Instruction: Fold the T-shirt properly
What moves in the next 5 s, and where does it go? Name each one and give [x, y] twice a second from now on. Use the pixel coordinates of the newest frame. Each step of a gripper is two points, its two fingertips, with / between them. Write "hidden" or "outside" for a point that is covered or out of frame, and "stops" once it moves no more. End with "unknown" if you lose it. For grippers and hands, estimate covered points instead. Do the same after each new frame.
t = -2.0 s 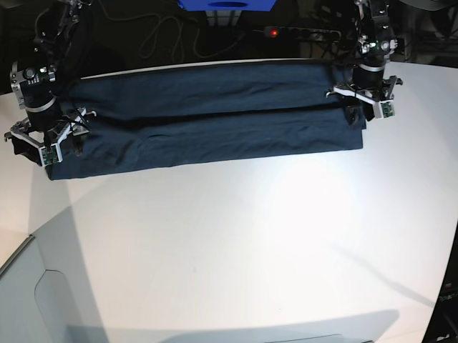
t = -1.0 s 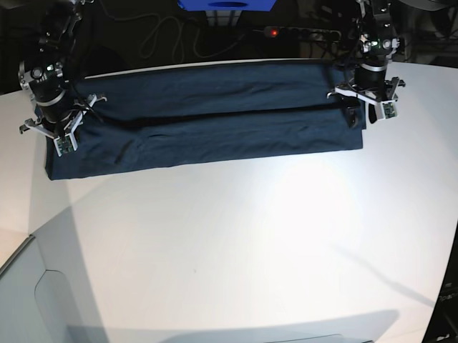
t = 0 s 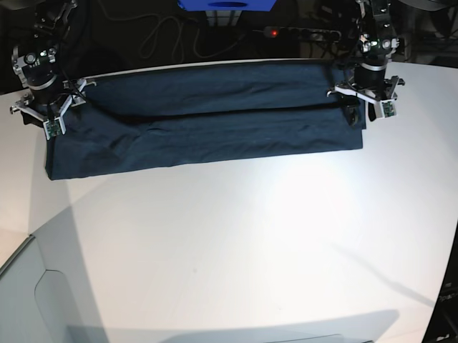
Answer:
dark blue T-shirt: [204, 116] [204, 116] [204, 117] [204, 118] [203, 120] [203, 121] [173, 123] [157, 125] [153, 126] stops
robot's left gripper: [379, 121]/[361, 124] [392, 125]/[374, 130] [391, 114]/[367, 119] [374, 99]/[352, 106] [364, 106]/[360, 107] [362, 133]/[360, 134] [258, 133]/[255, 133] [211, 144]/[208, 143] [189, 145]/[187, 144] [176, 146]/[174, 145] [180, 147]/[169, 140]
robot's right gripper: [69, 126]/[43, 132] [79, 131]/[48, 138] [98, 122]/[69, 129] [98, 122]/[70, 129] [98, 122]/[70, 129] [98, 122]/[70, 129] [97, 123]/[69, 129] [97, 125]/[69, 132] [100, 127]/[72, 134] stops

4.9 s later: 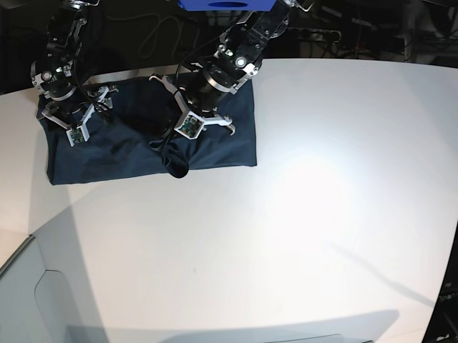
dark blue T-shirt: [150, 126] [150, 126] [152, 124] [152, 125] [153, 127] [158, 129] [164, 129] [178, 127] [194, 122] [199, 121] [200, 121]
robot's left gripper: [176, 146]/[172, 144] [190, 151]/[171, 141] [260, 139]/[240, 132] [268, 140]/[249, 133] [268, 135]/[249, 129] [268, 135]/[249, 129] [281, 141]/[262, 135] stops
robot's right gripper: [100, 126]/[73, 134] [101, 126]/[73, 134] [84, 140]/[53, 147] [71, 139]/[43, 142] [65, 143]/[36, 142] [71, 144]/[61, 144] [61, 140]/[58, 140] [105, 161]/[102, 162] [200, 128]/[198, 131] [215, 133]/[213, 135] [219, 124]/[204, 146]

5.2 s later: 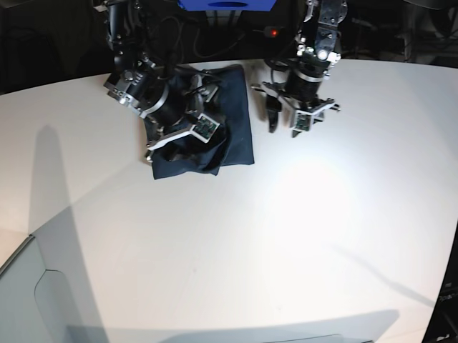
dark blue T-shirt: [200, 121] [200, 121] [201, 121] [201, 121] [201, 120] [201, 120] [201, 120] [202, 121] [201, 126] [198, 140] [187, 152]
robot's left gripper: [300, 141]/[282, 137] [354, 145]/[334, 144] [373, 145]/[353, 146] [373, 145]/[353, 146] [381, 144]/[361, 145] [398, 128]/[379, 132] [353, 126]/[330, 131] [275, 120]/[255, 123] [257, 124]/[249, 125] [244, 155]/[241, 155] [220, 193]/[218, 191]
robot's right gripper: [213, 133]/[190, 161] [156, 158]/[151, 162] [204, 111]/[203, 112] [193, 116]/[192, 117] [220, 91]/[219, 93] [234, 116]/[233, 117] [218, 132]/[217, 133] [167, 137]/[166, 138] [153, 137]/[153, 138] [110, 140]/[109, 141] [72, 132]/[71, 132]

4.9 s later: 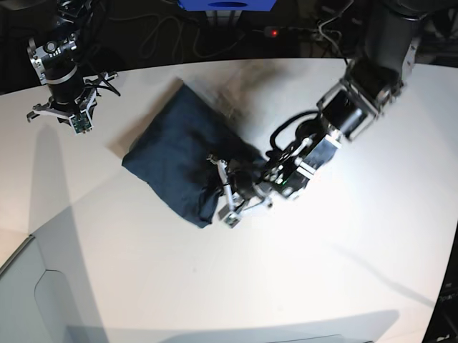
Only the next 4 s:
dark blue T-shirt: [190, 154] [175, 144] [175, 139] [177, 129] stops
robot's left gripper: [227, 193]/[225, 191] [183, 187]/[183, 184] [178, 193]/[177, 177] [206, 220]/[203, 203] [351, 197]/[338, 188] [373, 171]/[358, 165] [382, 157]/[368, 152] [411, 116]/[405, 115] [403, 42]/[403, 42]
robot's right gripper: [78, 135]/[77, 136] [69, 119]/[68, 120] [70, 116]/[69, 116] [97, 119]/[96, 120] [131, 108]/[130, 108] [132, 117]/[131, 117] [158, 98]/[157, 99] [122, 76]/[121, 77] [83, 37]/[82, 37]

